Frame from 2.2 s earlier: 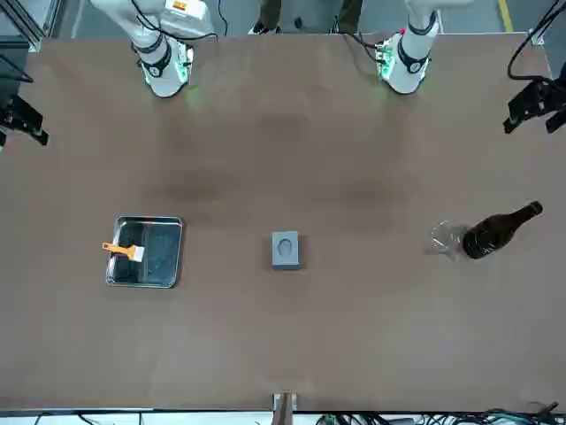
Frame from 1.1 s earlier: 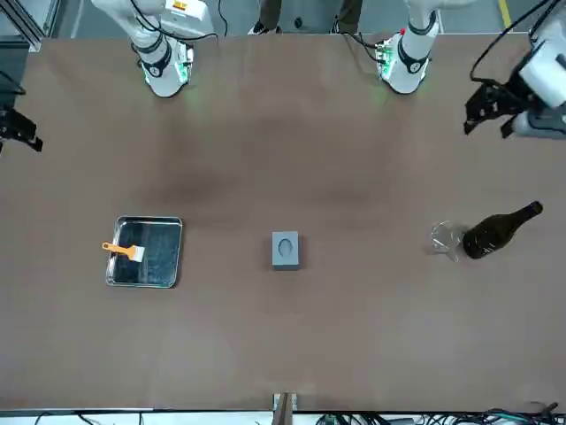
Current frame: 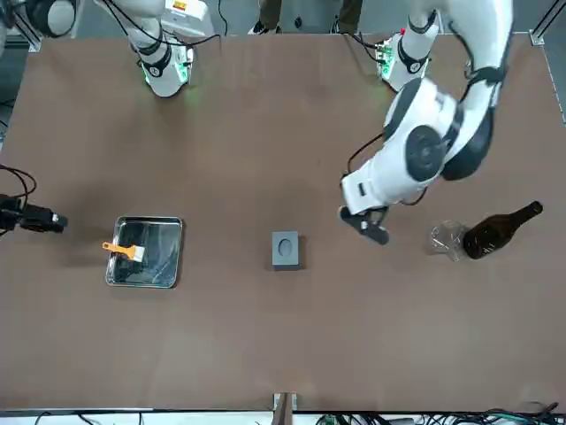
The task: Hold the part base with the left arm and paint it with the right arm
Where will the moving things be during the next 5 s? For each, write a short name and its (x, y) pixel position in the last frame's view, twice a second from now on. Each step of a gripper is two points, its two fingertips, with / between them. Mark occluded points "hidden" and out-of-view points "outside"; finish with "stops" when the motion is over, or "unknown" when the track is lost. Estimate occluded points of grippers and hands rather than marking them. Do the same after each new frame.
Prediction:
orange-handled paintbrush: (126, 251) (126, 251) (126, 251) (126, 251) (126, 251) (126, 251) (126, 251) (127, 250) (124, 249) (114, 248) (106, 257)
left gripper: (65, 228)/(66, 221) (81, 236)/(82, 231) (97, 245)/(97, 240) (106, 249)/(106, 243) (109, 249)/(109, 244) (111, 249)/(111, 244) (111, 248)/(111, 244) (111, 247)/(111, 243) (105, 246)/(105, 243) (94, 246)/(94, 243) (89, 255)/(89, 251)
right gripper: (345, 197)/(356, 219) (330, 212)/(338, 233) (315, 227)/(321, 247) (306, 233)/(311, 254) (302, 234)/(308, 256) (300, 235)/(305, 257) (296, 237)/(299, 258) (293, 239)/(296, 258) (292, 240)/(295, 258) stops

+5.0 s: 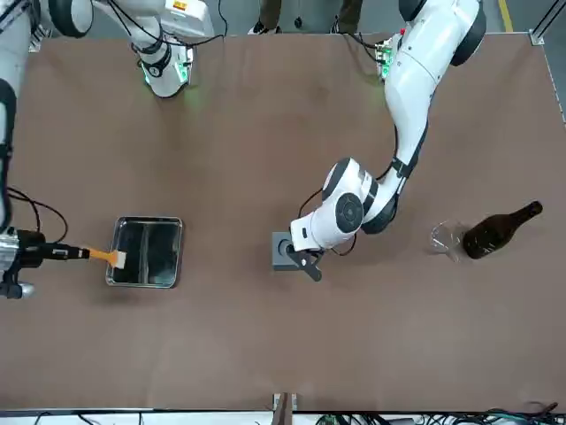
orange-handled paintbrush: (106, 257) (122, 255) (134, 248) (158, 252) (157, 253) (148, 255) (131, 256) (133, 257) (141, 260) (176, 268) (208, 278)
left gripper: (89, 255)/(89, 251) (114, 253)/(114, 250) (128, 247)/(128, 243) (154, 249)/(154, 245) (152, 250)/(152, 246) (143, 251)/(143, 248) (125, 253)/(125, 250) (122, 254)/(122, 251) (127, 257)/(127, 253) (159, 266)/(159, 263) (190, 277)/(190, 273)

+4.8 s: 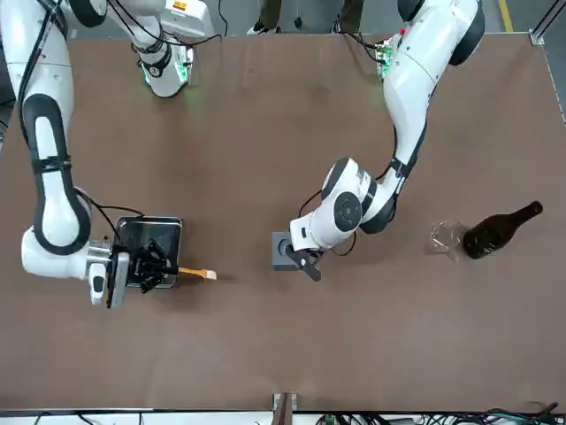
orange-handled paintbrush: (196, 273) (223, 279) (242, 273) (250, 261) (252, 251) (254, 237) (256, 230) (253, 246) (249, 270) (215, 297) (166, 287)
left gripper: (179, 272)/(179, 268) (204, 278)/(204, 274) (222, 272)/(222, 268) (231, 263)/(231, 258) (236, 253)/(236, 248) (239, 239)/(239, 236) (239, 233)/(239, 228) (239, 248)/(239, 243) (230, 269)/(230, 265) (196, 293)/(197, 289) (146, 282)/(147, 279)

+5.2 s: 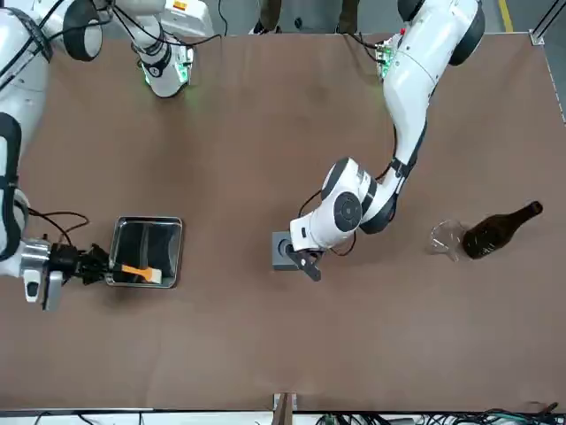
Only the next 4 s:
orange-handled paintbrush: (142, 273) (126, 254) (124, 252) stops
left gripper: (121, 269)/(122, 266) (108, 251)/(108, 247) (106, 249)/(106, 245) (105, 247)/(105, 243) (102, 248)/(102, 241) (96, 249)/(96, 238) (42, 254)/(60, 240) (19, 220)/(52, 211) (9, 174)/(52, 172)
right gripper: (291, 243)/(293, 258) (291, 243)/(293, 258) (291, 243)/(293, 258) (291, 243)/(293, 258) (309, 232)/(314, 250) (350, 209)/(366, 228) (438, 178)/(472, 187) (504, 135)/(547, 134) (510, 118)/(555, 116)

